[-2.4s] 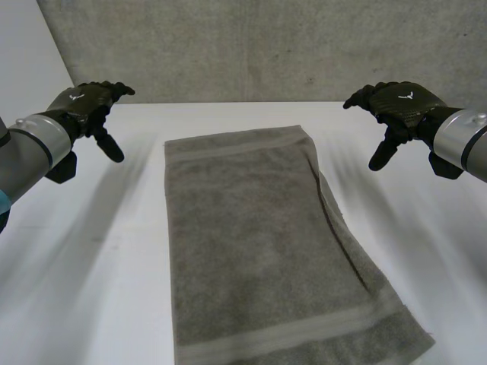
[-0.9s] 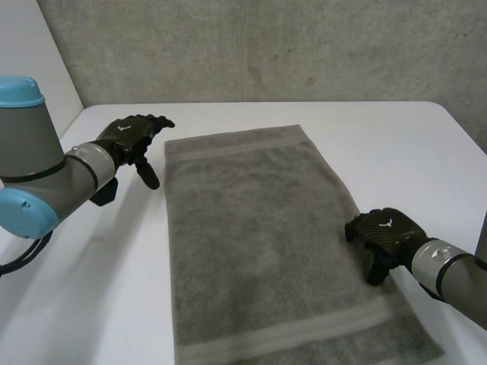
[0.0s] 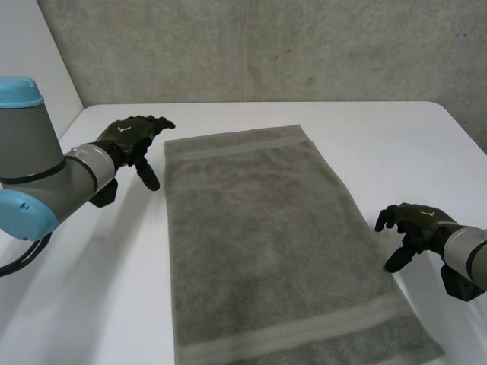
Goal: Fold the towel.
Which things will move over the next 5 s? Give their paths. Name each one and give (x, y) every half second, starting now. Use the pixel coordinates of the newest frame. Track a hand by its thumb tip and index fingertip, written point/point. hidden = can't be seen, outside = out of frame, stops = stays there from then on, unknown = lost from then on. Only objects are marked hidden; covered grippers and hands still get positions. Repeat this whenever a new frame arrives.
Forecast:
gray towel: (269, 253) (269, 253) (269, 253) (269, 253) (270, 253) (271, 252) (272, 252) (268, 253) (260, 255) (253, 256) (193, 195)
left robot hand: (156, 188)/(174, 126) (156, 188)/(174, 126) (156, 188)/(174, 126) (156, 189)/(174, 127) (156, 189)/(174, 128) (156, 189)/(175, 127) (157, 189)/(175, 127) (180, 191)/(197, 137) (220, 193)/(234, 155) (259, 195)/(272, 172) (164, 121)/(172, 100)
right robot hand: (389, 269)/(378, 230) (382, 263)/(373, 241) (372, 261)/(364, 249) (379, 259)/(371, 247) (383, 258)/(375, 245) (382, 255)/(376, 243) (382, 253)/(376, 240) (362, 239)/(354, 225) (330, 218)/(319, 201) (297, 196)/(283, 178) (317, 117)/(307, 100)

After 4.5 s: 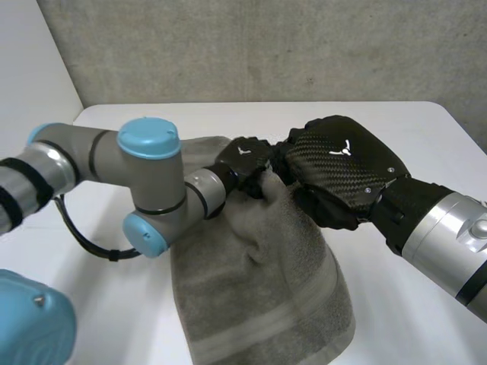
gray towel: (253, 256) (193, 195) (178, 211) (181, 214) (200, 198) (223, 227) (237, 246) (237, 246) (237, 246) (237, 238) (236, 208)
left robot hand: (259, 195)/(272, 172) (164, 121)/(172, 100) (148, 173)/(157, 149) (146, 201)/(156, 173) (155, 179)/(166, 143) (185, 207)/(204, 152) (210, 228)/(238, 177) (218, 236)/(245, 207) (222, 240)/(248, 219) (220, 229)/(238, 214) (197, 212)/(213, 195)
right robot hand: (297, 196)/(283, 178) (317, 117)/(307, 100) (271, 173)/(251, 133) (238, 193)/(216, 150) (267, 165)/(251, 142) (323, 225)/(299, 197) (356, 267)/(325, 236) (354, 265)/(323, 234) (353, 259)/(322, 230) (349, 246)/(319, 219) (336, 207)/(311, 178)

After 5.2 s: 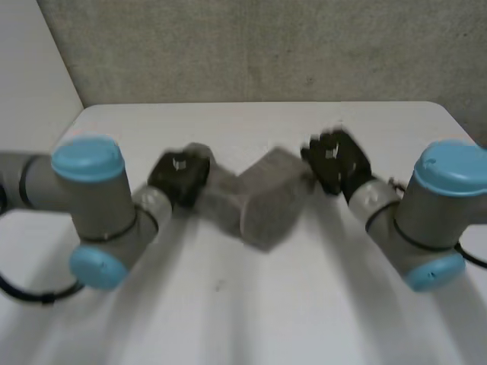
gray towel: (236, 195) (251, 227) (251, 227) (253, 227) (255, 226) (254, 219) (242, 184) (235, 144) (247, 87) (256, 85) (258, 163)
left robot hand: (188, 205)/(202, 187) (176, 235)/(196, 202) (155, 251)/(182, 222) (148, 251)/(172, 224) (142, 251)/(163, 226) (127, 238)/(146, 213) (80, 168)/(98, 141) (42, 113)/(59, 84) outside outside (115, 202)/(126, 185)
right robot hand: (331, 191)/(307, 162) (364, 267)/(333, 230) (374, 266)/(345, 227) (357, 248)/(330, 212) (340, 230)/(314, 197) (339, 203)/(313, 173) (398, 143)/(374, 112) (444, 94)/(422, 63) outside outside (395, 234)/(370, 210)

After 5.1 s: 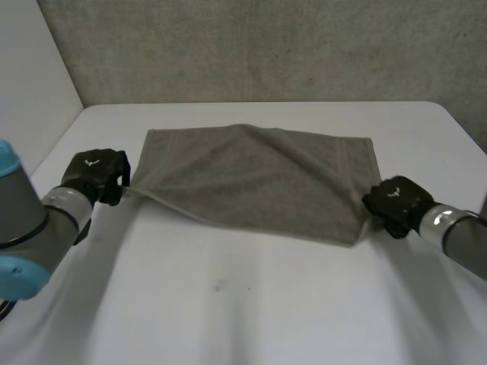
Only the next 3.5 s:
gray towel: (259, 179) (266, 190) (264, 195) (263, 207) (264, 223) (262, 202) (265, 211) (265, 211)
left robot hand: (115, 202)/(126, 185) (102, 196)/(114, 179) (93, 218)/(107, 200) (89, 235)/(106, 217) (107, 214)/(128, 195) (135, 173)/(147, 157) (141, 170)/(164, 112) (132, 195)/(143, 121)
right robot hand: (395, 234)/(370, 210) (396, 251)/(372, 220) (409, 257)/(381, 229) (425, 246)/(399, 224) (412, 203)/(387, 180) (385, 173)/(372, 153) (396, 162)/(381, 104) (417, 251)/(395, 203)

